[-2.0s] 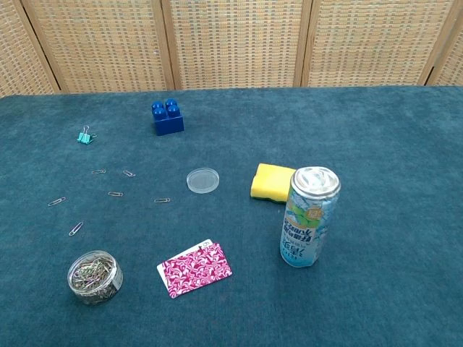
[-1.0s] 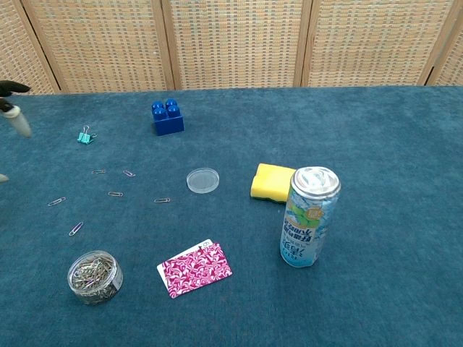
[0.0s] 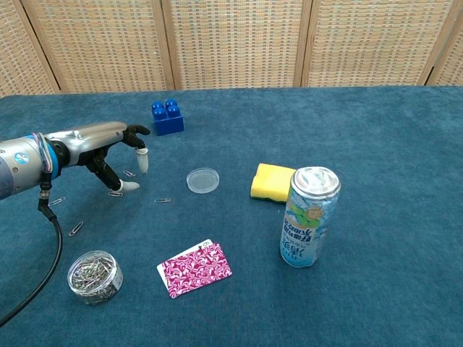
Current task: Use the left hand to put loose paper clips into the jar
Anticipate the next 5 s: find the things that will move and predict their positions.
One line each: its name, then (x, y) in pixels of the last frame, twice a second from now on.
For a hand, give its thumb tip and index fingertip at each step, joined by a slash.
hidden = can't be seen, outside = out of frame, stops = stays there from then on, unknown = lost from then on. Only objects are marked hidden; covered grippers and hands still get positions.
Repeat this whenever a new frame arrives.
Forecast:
silver paper clip: (162, 200) (162, 200) (162, 200) (162, 200) (160, 203) (157, 193) (114, 171) (64, 232) (80, 254) (89, 271) (89, 271)
left robot hand: (138, 186)/(144, 172) (153, 194)/(156, 185) (159, 200)/(162, 195) (158, 203)/(161, 198) (159, 205)/(160, 202) (156, 194)/(156, 191) (112, 173)/(113, 170) (62, 232)/(66, 230) (77, 255)/(82, 249) (78, 262)/(93, 246) (57, 225)/(75, 199)

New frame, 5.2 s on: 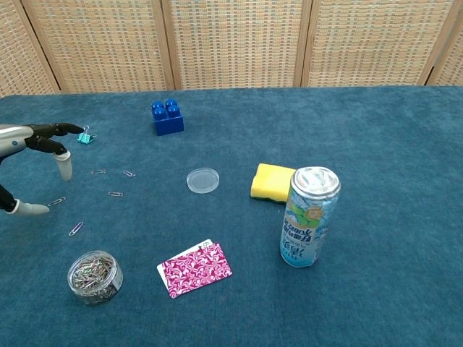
silver paper clip: (116, 194) (116, 194) (116, 194) (116, 194) (116, 194) (114, 194) (106, 179) (77, 214) (73, 250) (93, 267) (93, 267)
left robot hand: (48, 210)/(67, 180) (82, 184)/(88, 171) (104, 189)/(108, 177) (115, 196)/(119, 189) (116, 197)/(118, 192) (114, 197)/(113, 193) (107, 181)/(105, 177) (79, 217)/(77, 213) (69, 253)/(76, 244) (79, 269)/(98, 251) (69, 223)/(89, 200)

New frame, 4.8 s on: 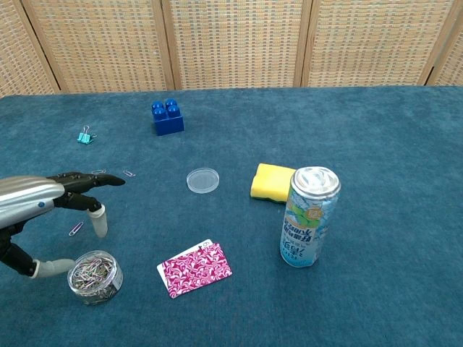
silver paper clip: (98, 171) (98, 171) (98, 171) (98, 171) (98, 171) (98, 171) (98, 171) (98, 172) (101, 169) (106, 165) (80, 238)
left robot hand: (74, 264)/(102, 236) (62, 163)/(69, 147) (80, 160)/(80, 150) (85, 163)/(85, 155) (92, 166)/(93, 161) (97, 171)/(100, 166) (98, 174)/(101, 168) (99, 175)/(99, 171) (102, 171)/(101, 168) (107, 167)/(109, 164) (81, 240)/(85, 236)

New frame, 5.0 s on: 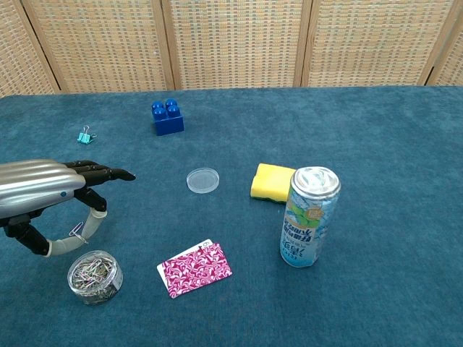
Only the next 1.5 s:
silver paper clip: (80, 238) (77, 257) (86, 270) (88, 273)
left robot hand: (81, 240)/(85, 236) (77, 258)/(81, 254) (82, 264)/(99, 252) (51, 227)/(98, 146)

